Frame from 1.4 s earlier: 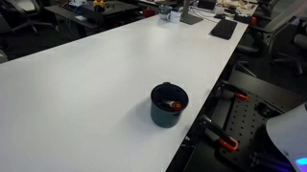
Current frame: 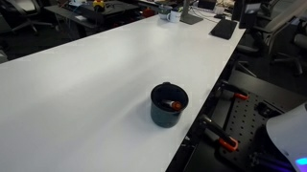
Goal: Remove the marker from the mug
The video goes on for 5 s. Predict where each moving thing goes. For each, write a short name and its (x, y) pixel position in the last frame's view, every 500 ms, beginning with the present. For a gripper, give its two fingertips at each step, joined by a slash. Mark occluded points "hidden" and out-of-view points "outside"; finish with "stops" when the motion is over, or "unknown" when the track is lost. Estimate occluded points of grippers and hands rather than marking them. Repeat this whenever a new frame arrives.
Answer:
marker with orange-brown cap: (170, 104) (170, 104) (170, 104) (170, 104) (170, 104) (170, 104) (174, 104) (170, 95) (160, 55) (149, 30) (162, 51)
gripper: (234, 21)/(243, 28) (201, 59)/(196, 71) (184, 78)/(171, 89) (180, 88)/(169, 95) (178, 90)/(168, 97) (176, 98)/(168, 104) (174, 102)/(171, 105) (169, 93)/(166, 96) (160, 48)/(155, 48) (149, 25)/(145, 25) (157, 48)/(155, 50)

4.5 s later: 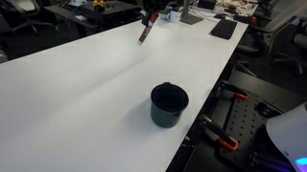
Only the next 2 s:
marker with orange-brown cap: (148, 29) (161, 50) (175, 71) (176, 78) (177, 82)
gripper: (149, 24)/(145, 24) (156, 46)/(153, 48) (175, 66)/(173, 68) (182, 80)/(179, 84) (189, 80)/(181, 91)

